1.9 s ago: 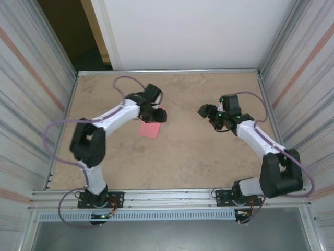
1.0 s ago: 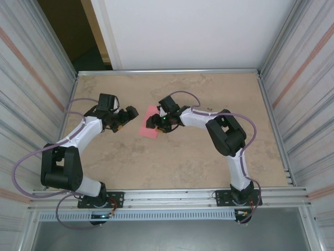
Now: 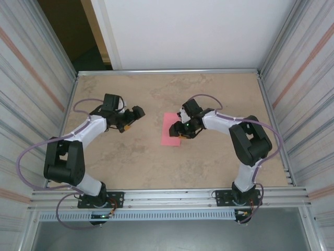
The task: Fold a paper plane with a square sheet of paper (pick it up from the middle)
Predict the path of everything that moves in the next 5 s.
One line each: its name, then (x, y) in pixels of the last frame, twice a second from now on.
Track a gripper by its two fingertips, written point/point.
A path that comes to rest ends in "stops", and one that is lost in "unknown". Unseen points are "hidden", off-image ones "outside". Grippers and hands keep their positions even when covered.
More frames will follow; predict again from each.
robot's left gripper: (132, 125)/(144, 116) (146, 131)/(159, 123) (155, 136)/(164, 130) (159, 136)/(164, 133) (160, 136)/(165, 133) (162, 136)/(167, 133) (164, 134)/(168, 132) (164, 130)/(167, 129) (166, 129)/(166, 129) (165, 125)/(165, 125) (164, 125)/(165, 125)
robot's right gripper: (170, 135)/(178, 136) (170, 129)/(177, 131) (172, 130)/(178, 133) (172, 131)/(178, 133) (172, 130)/(178, 133) (172, 131)/(177, 133) (172, 130)/(177, 133) (172, 130)/(177, 133) (174, 127)/(181, 130) (164, 139)/(179, 131) (167, 139)/(178, 129)

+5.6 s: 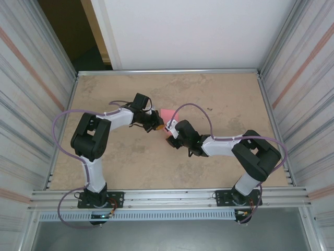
pink paper sheet: (170, 124) (170, 125) (165, 131) (166, 133) stops
robot's left gripper: (164, 126)/(164, 126) (163, 127)/(164, 126) (152, 118)/(155, 115) (160, 124)/(161, 124) (160, 127)/(162, 127) stops
robot's right gripper: (168, 137)/(173, 132) (168, 138)/(169, 136) (167, 144)/(167, 143) (166, 146)/(167, 146) (168, 143)/(168, 143) (168, 142)/(169, 142) stops

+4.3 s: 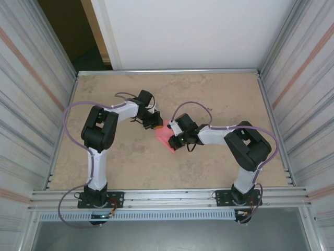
robot's left gripper: (162, 127)/(163, 127) (162, 127)/(163, 127) (162, 127)/(163, 127) (162, 127)/(163, 127) (162, 127)/(163, 127) (162, 127)/(163, 127) (161, 126)/(162, 125) (159, 132)/(161, 131) (165, 138)/(166, 138) (164, 142)/(165, 141) (163, 142)/(164, 141)

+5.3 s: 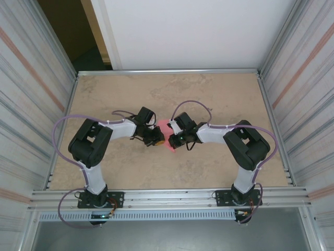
robot's right gripper: (170, 142)/(171, 142) (170, 142)/(171, 142) (170, 142)/(171, 142) (171, 138)/(178, 136) (171, 137)/(173, 137) (166, 145)/(167, 145) (166, 143)/(167, 143) (167, 143)/(168, 143) (168, 143)/(169, 143) (168, 144)/(169, 144) (168, 146)/(169, 146)

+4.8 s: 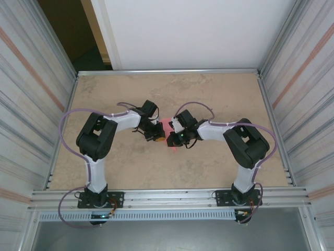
robot's left gripper: (163, 140)/(164, 139) (163, 140)/(164, 139) (163, 140)/(164, 140) (163, 140)/(164, 140) (163, 139)/(164, 139) (164, 139)/(164, 138) (165, 135)/(166, 135) (167, 141)/(168, 140) (159, 135)/(160, 134) (151, 126)/(153, 125) (150, 134)/(154, 131)
robot's right gripper: (167, 144)/(168, 144) (169, 147)/(169, 146) (170, 147)/(171, 147) (175, 151)/(176, 151) (170, 145)/(171, 145) (170, 147)/(170, 147) (170, 147)/(170, 147) (170, 147)/(170, 147) (170, 147)/(170, 147) (168, 144)/(171, 144) (172, 133)/(177, 134)

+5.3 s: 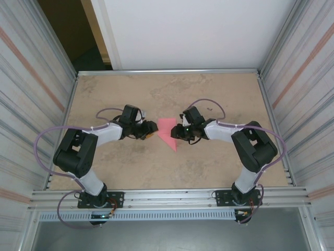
robot's left gripper: (153, 133)/(158, 130) (155, 134)/(160, 130) (157, 136)/(161, 132) (160, 135)/(163, 133) (161, 135)/(164, 133) (163, 133)/(165, 132) (161, 133)/(162, 132) (160, 128)/(161, 128) stops
robot's right gripper: (172, 135)/(176, 136) (173, 137)/(173, 137) (174, 138)/(174, 138) (173, 138)/(175, 138) (173, 137)/(174, 138) (173, 137)/(174, 137) (177, 132)/(184, 134) (170, 139)/(175, 137) (167, 140)/(172, 137) stops

